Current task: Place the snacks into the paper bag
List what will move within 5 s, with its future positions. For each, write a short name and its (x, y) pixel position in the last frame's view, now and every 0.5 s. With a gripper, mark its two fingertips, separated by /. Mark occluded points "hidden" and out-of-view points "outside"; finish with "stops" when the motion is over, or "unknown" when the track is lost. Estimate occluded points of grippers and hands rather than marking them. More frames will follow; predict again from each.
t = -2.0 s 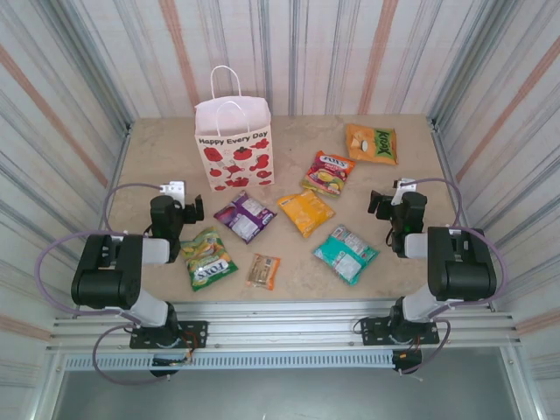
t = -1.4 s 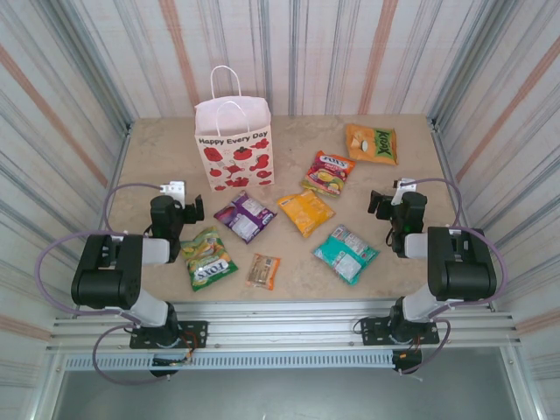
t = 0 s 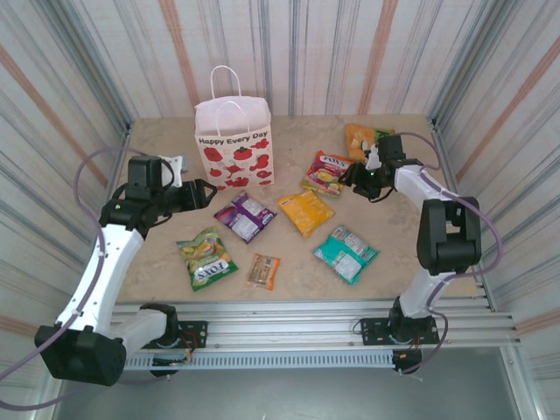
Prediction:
red-orange Fox's Fruits candy bag: (328, 173) (328, 173) (327, 173) (328, 164) (326, 146) (291, 151) (285, 161) (289, 168) (293, 175) (295, 174) (286, 132)
robot's left gripper: (196, 194)/(215, 190) (199, 196)/(218, 191) (199, 194)/(218, 190) (209, 188)/(226, 186) (235, 184)/(247, 188) (259, 173)/(270, 186) (274, 169)/(277, 176) (277, 175)/(278, 179) (281, 183)/(281, 187) (281, 180)/(281, 184) (244, 159)/(256, 173)
robot's right gripper: (339, 181)/(353, 189) (337, 178)/(348, 186) (337, 175)/(338, 176) (341, 167)/(341, 167) (339, 150)/(340, 150) (312, 155)/(312, 155) (306, 162)/(306, 162) (311, 180)/(314, 163) (310, 189)/(310, 172) (307, 183)/(307, 180) (301, 151)/(302, 149)

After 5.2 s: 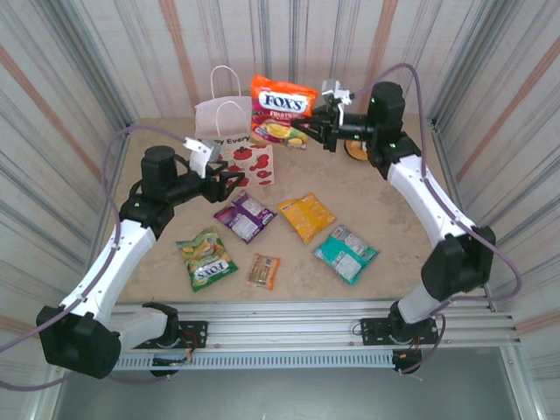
red-orange Fox's Fruits candy bag: (281, 111) (260, 94) (244, 81) hidden hidden hidden hidden hidden hidden hidden hidden
yellow snack packet: (307, 216) (307, 216) (307, 216) (307, 216) (307, 216) (307, 216) (307, 216) (307, 216) (307, 211) (306, 206) (305, 201)
robot's left gripper: (228, 165)/(243, 175) (210, 171)/(227, 178) (209, 174)/(226, 180) (211, 175)/(227, 181) (232, 197)/(248, 203) (268, 227)/(284, 224) (278, 234)/(290, 227) (286, 232)/(295, 225) (292, 228)/(298, 222) (295, 222)/(296, 222) (297, 208)/(298, 208)
robot's right gripper: (292, 124)/(293, 121) (272, 79)/(273, 77) (250, 96)/(251, 94) (250, 103)/(254, 93) (279, 130)/(287, 122) (305, 190)/(320, 189) (312, 201)/(327, 203) (314, 207)/(328, 210) (312, 216)/(322, 219) (314, 212)/(325, 216) (323, 191)/(335, 192)

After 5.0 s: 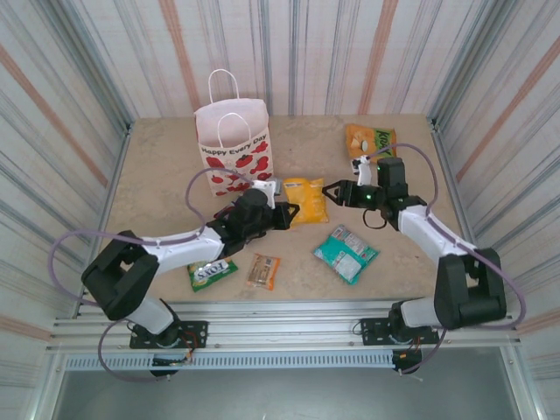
yellow snack packet: (305, 201) (311, 201) (317, 200) (317, 189) (307, 163) (298, 137) (272, 115) (237, 97) hidden hidden hidden
robot's left gripper: (297, 208)/(298, 208) (296, 204)/(297, 205) (302, 205)/(302, 205) (302, 207)/(303, 207) (297, 200)/(302, 208) (256, 191)/(275, 203) (232, 203)/(253, 211) (228, 203)/(249, 211) (229, 204)/(249, 212) (246, 202)/(264, 210) (297, 225)/(312, 232)
robot's right gripper: (323, 191)/(335, 192) (330, 198)/(342, 190) (327, 207)/(334, 194) (325, 209)/(327, 203) (327, 205)/(327, 203) (315, 164)/(316, 161) (281, 98)/(282, 95) (245, 105)/(246, 102) (241, 115)/(246, 105) (277, 119)/(286, 114) (332, 185)/(346, 190)

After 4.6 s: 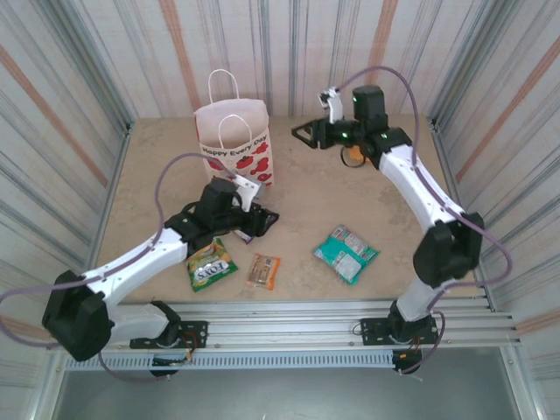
teal snack packet: (346, 254) (346, 254) (346, 254) (346, 254) (346, 253) (344, 250) (336, 237) (314, 224) (301, 218) (296, 203) (291, 182)
robot's left gripper: (260, 208)/(277, 217) (307, 230)/(321, 236) (321, 233)/(334, 236) (322, 241)/(336, 242) (325, 248)/(337, 247) (332, 242)/(337, 241) (325, 230)/(328, 231) (296, 212)/(297, 213) (282, 210)/(282, 212) (282, 208)/(283, 210) (275, 197)/(279, 207)
robot's right gripper: (293, 133)/(305, 129) (343, 202)/(358, 211) (356, 251)/(372, 266) (354, 255)/(368, 270) (352, 254)/(363, 266) (350, 251)/(361, 264) (356, 233)/(368, 244) (343, 198)/(359, 195) (306, 216)/(315, 198) (301, 217)/(304, 207) (301, 209)/(302, 206)

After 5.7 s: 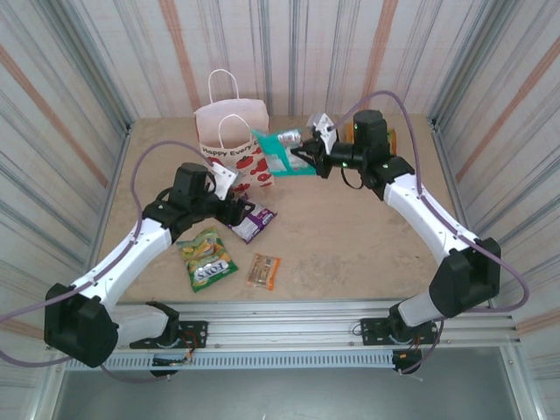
teal snack packet: (285, 153) (269, 102) (248, 112) (236, 143) (237, 147) stops
purple snack packet: (245, 217) (245, 217) (245, 217) (245, 217) (245, 217) (245, 217) (245, 217) (246, 217) (253, 216) (278, 207) (297, 205)
robot's left gripper: (234, 196)/(253, 207) (231, 201)/(251, 210) (228, 201)/(248, 209) (224, 202)/(245, 208) (215, 229)/(234, 222) (215, 229)/(228, 220) (215, 226)/(228, 216) (214, 225)/(227, 215) (214, 226)/(227, 217) (216, 211)/(232, 206) (233, 197)/(245, 208)
robot's right gripper: (292, 152)/(293, 149) (279, 87)/(280, 84) (245, 83)/(246, 81) (238, 98)/(241, 91) (259, 139)/(268, 131) (265, 197)/(279, 200) (252, 219)/(266, 231) (255, 221)/(263, 229) (264, 226)/(264, 226) (278, 211)/(278, 211) (302, 205)/(302, 205)

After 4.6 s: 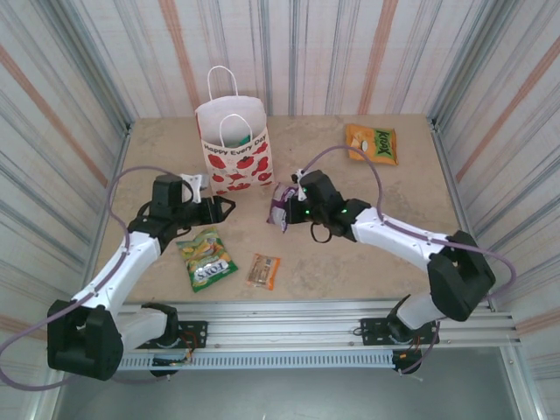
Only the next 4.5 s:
purple snack packet: (283, 206) (296, 207) (295, 220) (294, 222) (292, 223) (285, 204) (263, 135) (237, 87) (233, 96) (234, 126)
robot's left gripper: (218, 207)/(234, 205) (239, 197)/(250, 212) (265, 208)/(269, 229) (280, 217)/(283, 236) (283, 218)/(285, 230) (280, 216)/(281, 219) (253, 125)/(255, 129) (229, 79)/(231, 82) (227, 96)/(229, 98) (220, 91)/(232, 102)
robot's right gripper: (285, 207)/(285, 207) (304, 203)/(304, 203) (308, 219)/(308, 219) (306, 221)/(306, 221) (302, 219)/(302, 219) (307, 210)/(310, 193) (318, 201)/(326, 184) (316, 209)/(325, 193) (315, 211)/(324, 195) (313, 213)/(321, 197)

